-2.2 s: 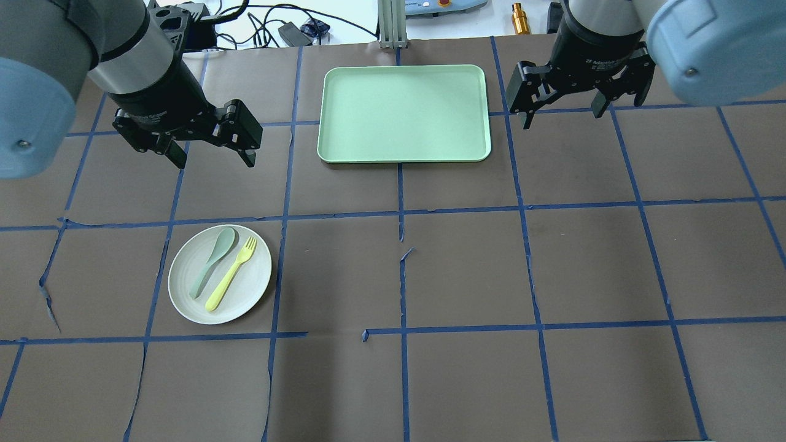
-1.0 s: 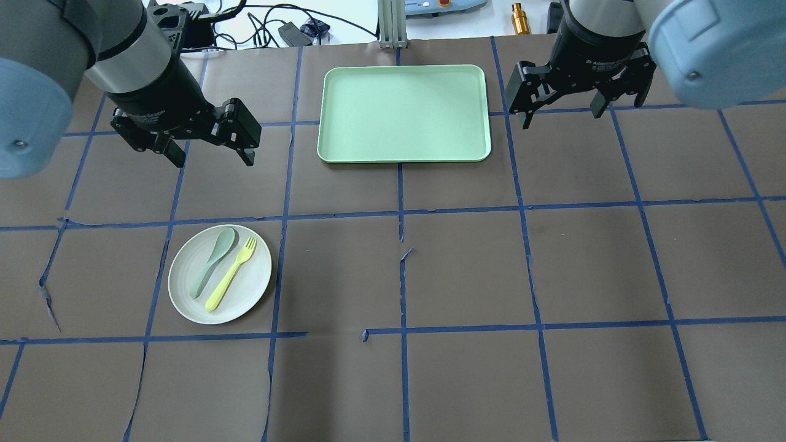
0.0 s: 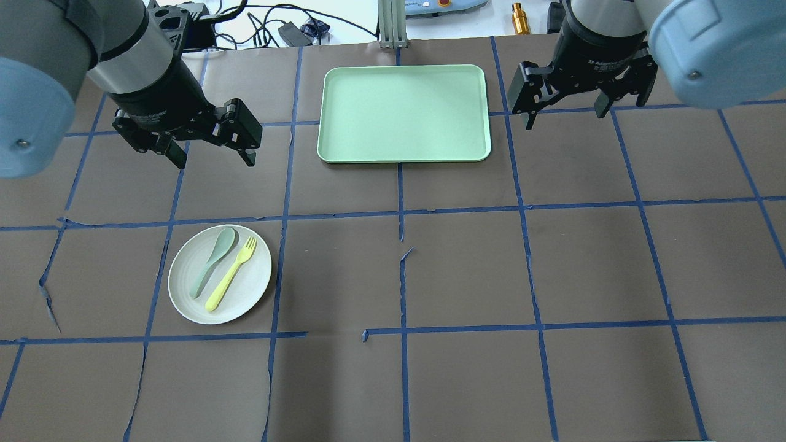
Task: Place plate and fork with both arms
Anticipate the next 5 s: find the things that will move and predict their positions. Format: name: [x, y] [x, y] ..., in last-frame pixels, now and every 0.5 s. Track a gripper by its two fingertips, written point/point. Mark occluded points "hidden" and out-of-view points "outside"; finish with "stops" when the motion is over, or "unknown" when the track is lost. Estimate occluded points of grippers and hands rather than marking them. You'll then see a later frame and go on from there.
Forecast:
white round plate: [220, 274] [220, 274] [220, 274] [220, 274] [220, 274] [220, 274] [220, 272] [222, 263] [238, 221] [266, 168] [325, 110]
pale green spoon: [214, 260] [214, 260] [214, 260] [214, 260] [214, 260] [214, 260] [214, 258] [215, 250] [229, 213] [255, 163] [312, 106]
yellow fork: [231, 274] [231, 274] [231, 274] [231, 274] [231, 274] [231, 274] [232, 271] [233, 262] [249, 220] [277, 168] [333, 110]
robot's left gripper: [188, 163]/[251, 160] [188, 163]/[251, 160] [181, 168]/[241, 164] [151, 207]/[201, 205] [153, 252]/[192, 251] [165, 270]/[187, 269] [174, 271]/[183, 271] [175, 266]/[177, 266] [181, 235]/[183, 235] [218, 186]/[220, 185] [280, 119]/[282, 118]

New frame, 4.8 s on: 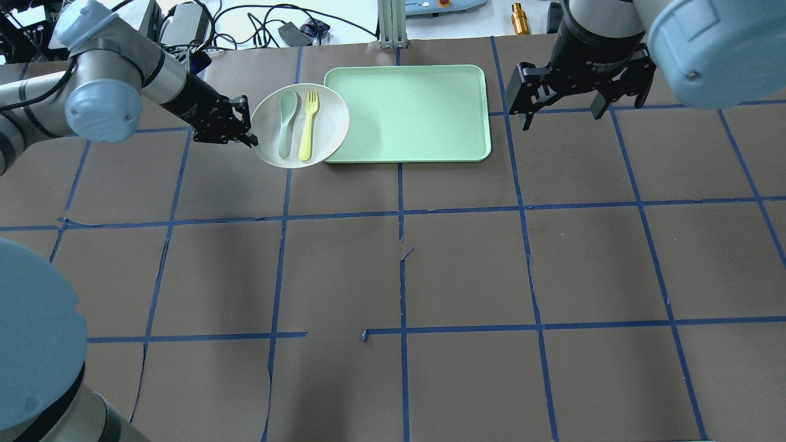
white round plate: [300, 125] [358, 89] [389, 95] [398, 103] stops
pale green spoon: [287, 122] [345, 86] [375, 91] [384, 99] stops
yellow fork: [308, 125] [364, 89] [395, 96] [403, 104] stops
robot's left gripper: [253, 144]/[255, 143] [312, 103]/[314, 102] [346, 105]/[348, 104] [356, 116]/[358, 115] [353, 122]/[362, 118] [301, 123]/[335, 110] [231, 128]/[278, 121] [204, 143]/[261, 137] [205, 139]/[267, 136] stops
robot's right gripper: [528, 122]/[593, 113] [528, 122]/[593, 113] [528, 122]/[594, 113] [528, 122]/[593, 113] [528, 122]/[593, 113] [528, 122]/[593, 113] [528, 122]/[593, 113] [528, 122]/[593, 113] [528, 123]/[593, 114] [524, 124]/[588, 116] [464, 111]/[519, 101]

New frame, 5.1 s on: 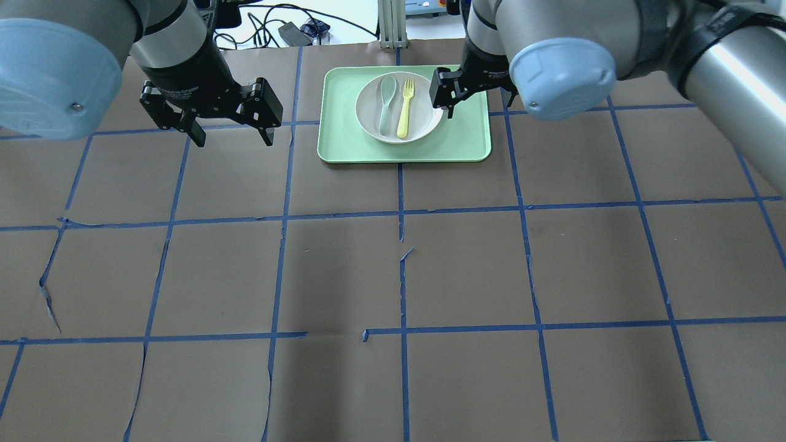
yellow fork: [405, 108] [405, 108] [405, 108] [405, 108] [405, 108] [405, 108] [405, 107] [406, 104] [406, 100] [413, 95] [442, 90]
robot's right gripper: [456, 109]/[509, 100] [415, 91]/[460, 91] [398, 96]/[437, 97] [396, 101]/[430, 103] [396, 105]/[423, 108] [396, 111]/[423, 113] [397, 115]/[422, 116] [403, 117]/[418, 118] [404, 111]/[415, 111] [409, 105]/[420, 105] [439, 97]/[451, 97]

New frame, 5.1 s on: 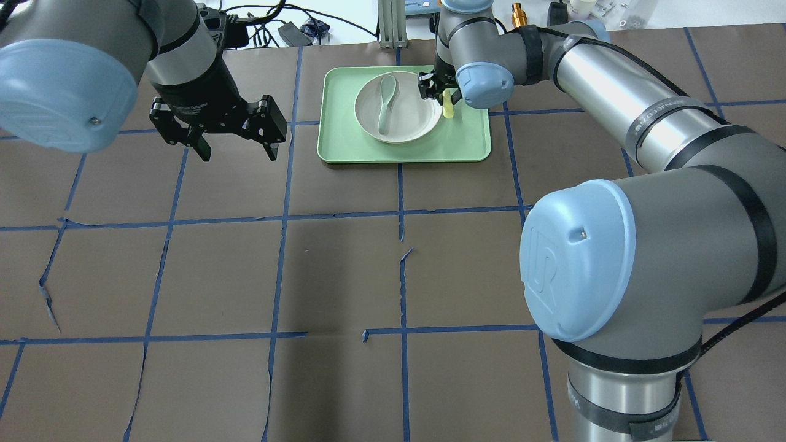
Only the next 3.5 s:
yellow fork: [446, 90] [463, 103] [464, 106] stops
robot's right gripper: [443, 98]/[455, 98] [463, 113]/[474, 112] [459, 119]/[484, 116] [465, 110]/[509, 104] [515, 116]/[574, 111] [534, 130]/[601, 125] stops

